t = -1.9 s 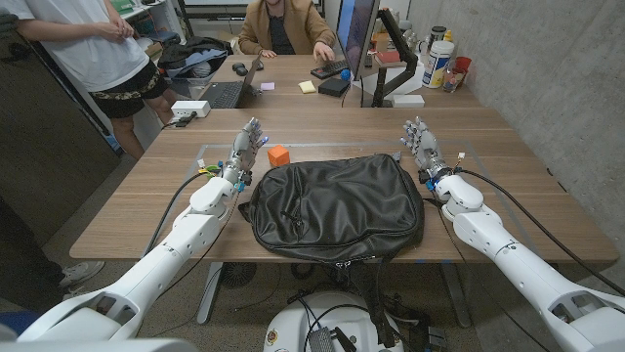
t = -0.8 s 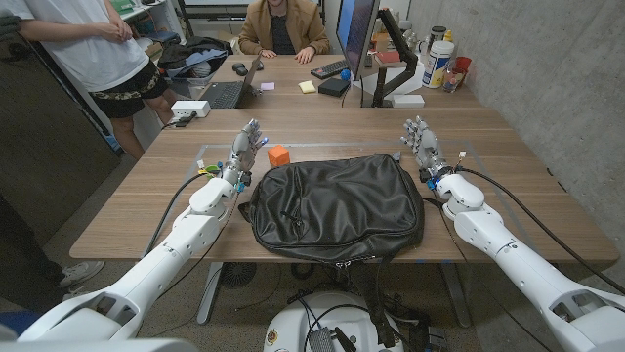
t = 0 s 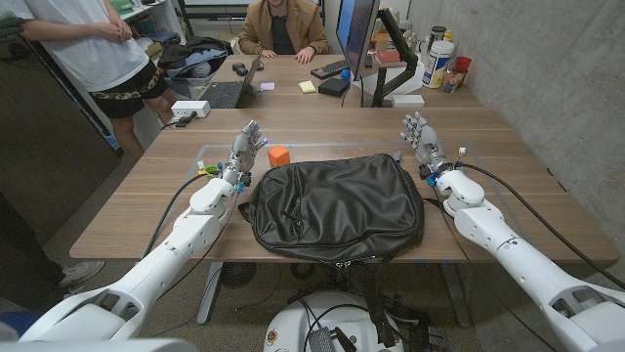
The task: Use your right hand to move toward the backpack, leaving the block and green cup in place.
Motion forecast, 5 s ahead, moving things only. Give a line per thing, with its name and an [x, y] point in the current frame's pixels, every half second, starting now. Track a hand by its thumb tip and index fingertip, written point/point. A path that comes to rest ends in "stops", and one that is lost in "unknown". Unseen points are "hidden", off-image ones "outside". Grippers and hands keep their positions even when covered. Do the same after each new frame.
small round black device: [239, 68] [239, 68] [240, 68] [240, 68] [241, 68] [258, 62] [270, 64] [274, 74] [278, 84] [280, 90] [280, 90]
black keyboard: [331, 69] [331, 69] [331, 69] [331, 69] [331, 69] [331, 69] [331, 69] [331, 69] [331, 69] [323, 68] [304, 66]
black computer mouse: [258, 66] [258, 66] [258, 66] [258, 66] [258, 66] [258, 66] [258, 66] [258, 66] [258, 66] [254, 65] [245, 63]
right robot hand: [401, 135]/[406, 116] [401, 131]/[405, 112] [402, 127]/[405, 108] [402, 123]/[406, 105] [402, 119]/[406, 101] [402, 115]/[405, 98] [400, 111]/[403, 94] [398, 107]/[400, 92] [396, 103]/[398, 89] [393, 100]/[395, 86] [389, 99]/[392, 85]
seated person's left hand: [267, 51]/[274, 55] [267, 51]/[274, 55] [262, 54]/[265, 58] [256, 58]/[251, 63] [249, 63]/[237, 68] [261, 58]/[254, 64] [272, 52]/[268, 58] [278, 49]/[273, 54] [283, 45]/[278, 49] [277, 46]/[272, 50] [259, 53]/[251, 58]

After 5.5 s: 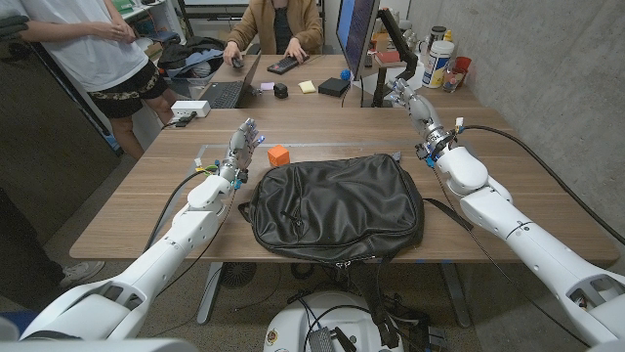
black keyboard: [287, 64] [259, 63] [246, 62] stops
black computer mouse: [236, 62] [229, 71] stops
right robot hand: [386, 98]/[390, 83] [386, 96]/[386, 80] [385, 93]/[383, 77] [383, 89]/[380, 72] [381, 85]/[376, 69] [378, 81]/[373, 66] [375, 78]/[368, 65] [370, 77]/[361, 65] [364, 79]/[354, 67] [357, 81]/[347, 68] [351, 87]/[340, 73]
seated person's left hand: [241, 59]/[232, 65] [233, 66]/[225, 74] [227, 66]/[219, 73] [223, 60]/[214, 67] [224, 65]/[217, 71] [225, 70]/[222, 76] [235, 53]/[231, 57] [269, 2]/[265, 1] [279, 5]/[274, 1] [288, 7]/[283, 1] [289, 6]/[284, 1]
seated person's right hand: [285, 55]/[294, 60] [260, 53]/[267, 58] [253, 51]/[257, 58] [257, 50]/[260, 59] [257, 50]/[260, 59] [257, 51]/[260, 59] [262, 44]/[265, 48] [283, 11]/[283, 5] [288, 9]/[289, 3] [292, 7]/[296, 1] [292, 6]/[296, 1]

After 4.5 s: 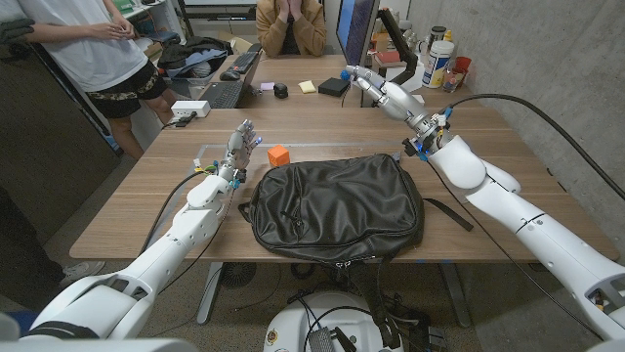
right robot hand: [357, 81]/[347, 68] [351, 87]/[340, 73] [345, 92]/[333, 77] [340, 98]/[327, 83] [337, 103]/[324, 88] [334, 109]/[321, 94] [331, 115]/[318, 100] [327, 120]/[316, 106] [325, 124]/[313, 110] [323, 129]/[311, 115] [321, 135]/[309, 120]
standing person's left hand: [120, 25]/[130, 33] [120, 26]/[130, 33] [120, 26]/[130, 33] [119, 27]/[127, 35] [118, 30]/[125, 39] [118, 31]/[125, 41] [118, 33]/[125, 42] [119, 37]/[125, 47] [121, 54]/[125, 64] [122, 74]/[125, 83] [120, 80]/[123, 89]
standing person's right hand: [124, 28]/[128, 38] [124, 28]/[128, 38] [124, 28]/[128, 38] [124, 30]/[128, 40] [124, 32]/[128, 42] [124, 33]/[128, 43] [123, 33]/[127, 43] [122, 33]/[127, 44] [131, 38]/[137, 48] [139, 43]/[145, 53] [138, 43]/[145, 52]

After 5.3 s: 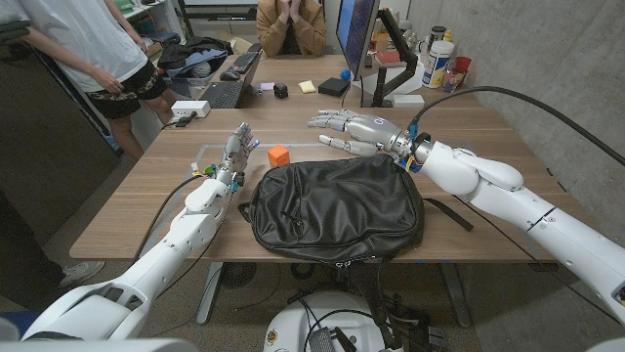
right robot hand: [319, 138]/[308, 123] [317, 144]/[305, 130] [315, 147]/[304, 134] [314, 150]/[304, 138] [314, 154]/[304, 141] [314, 158]/[304, 145] [313, 163]/[303, 149] [312, 165]/[302, 152] [311, 168]/[302, 155] [311, 172]/[301, 159] [310, 175]/[301, 162]
seated person's right hand: [292, 4]/[294, 0] [290, 4]/[281, 2] stops

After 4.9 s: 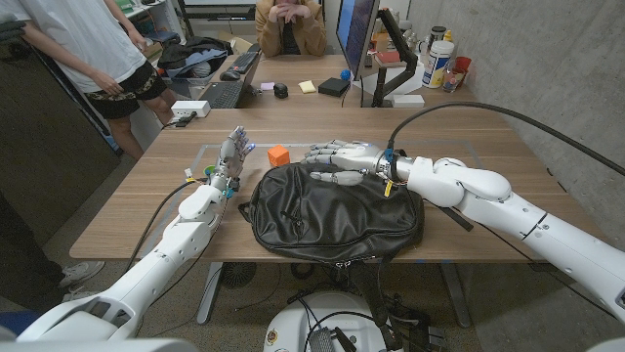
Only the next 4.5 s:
right robot hand: [311, 175]/[301, 161] [310, 177]/[301, 163] [310, 178]/[301, 165] [310, 180]/[301, 167] [311, 182]/[301, 169] [311, 184]/[301, 172] stops
standing person's left hand: [118, 84]/[119, 94] [111, 93]/[111, 103] [107, 99]/[107, 109] [110, 98]/[111, 107] stops

